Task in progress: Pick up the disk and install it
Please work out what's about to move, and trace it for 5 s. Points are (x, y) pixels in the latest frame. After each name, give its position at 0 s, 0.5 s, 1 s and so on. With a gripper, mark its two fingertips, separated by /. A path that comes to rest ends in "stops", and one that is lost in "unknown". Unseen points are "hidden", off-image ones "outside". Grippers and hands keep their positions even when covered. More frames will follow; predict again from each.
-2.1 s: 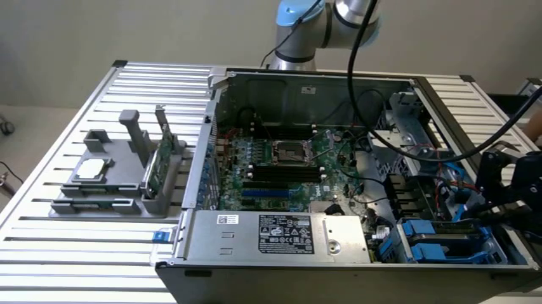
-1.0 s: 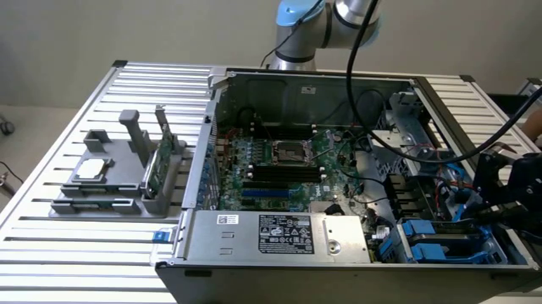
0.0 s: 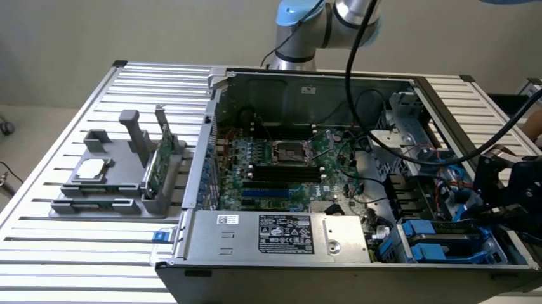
gripper: (488, 226)/(478, 216) (486, 225)/(476, 215) (485, 224)/(476, 216) (482, 222)/(478, 218) (484, 218)/(479, 214) (482, 216)/(478, 212) (481, 216)/(476, 212) (475, 217)/(471, 213) stops

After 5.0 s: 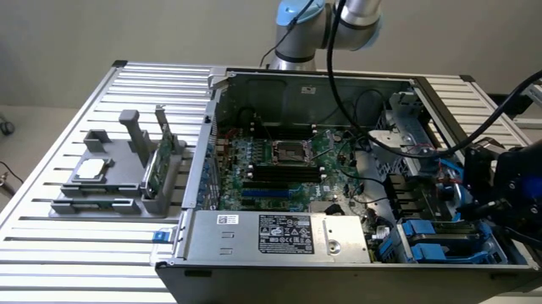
gripper: (474, 221)/(470, 216) (477, 232)/(472, 227) (477, 235)/(473, 230) (475, 234)/(470, 229) (476, 227)/(472, 222) (478, 227)/(474, 222) (480, 232)/(475, 227) (480, 233)/(475, 228) (480, 233)/(475, 229) (473, 229)/(469, 224) (467, 224)/(463, 220)

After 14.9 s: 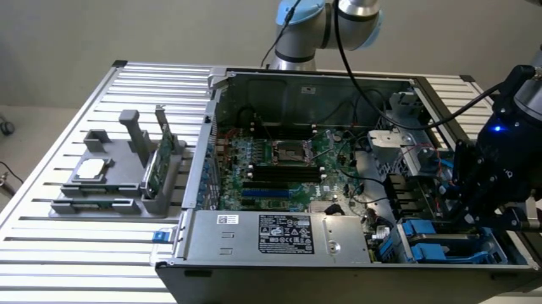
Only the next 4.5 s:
gripper: (462, 231)/(460, 226) (462, 231)/(459, 226) (470, 228)/(465, 218) (481, 220)/(475, 209) (494, 210)/(487, 199) (491, 206)/(484, 195) (480, 205)/(473, 194) (473, 202)/(467, 192) stops

